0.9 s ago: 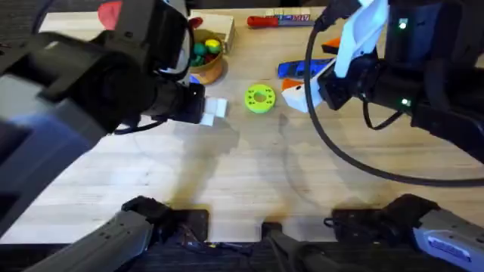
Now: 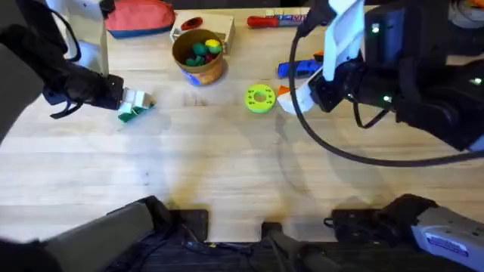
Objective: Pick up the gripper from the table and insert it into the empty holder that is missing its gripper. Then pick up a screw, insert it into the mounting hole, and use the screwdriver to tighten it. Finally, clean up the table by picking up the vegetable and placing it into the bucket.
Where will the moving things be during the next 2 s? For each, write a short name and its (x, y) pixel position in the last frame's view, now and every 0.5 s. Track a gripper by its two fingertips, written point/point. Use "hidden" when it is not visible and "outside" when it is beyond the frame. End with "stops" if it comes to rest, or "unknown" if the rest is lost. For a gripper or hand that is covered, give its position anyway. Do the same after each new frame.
green toy vegetable: (136, 110) (136, 110) (136, 105) (150, 49) (184, 40)
left gripper: (154, 104)/(136, 92) (154, 115)/(138, 100) (145, 108)/(135, 97) (156, 57)/(146, 44) (188, 47)/(179, 33)
right gripper: (278, 93)/(314, 56) (275, 92)/(312, 55) (274, 87)/(311, 50) (277, 77)/(317, 41) (278, 75)/(318, 40)

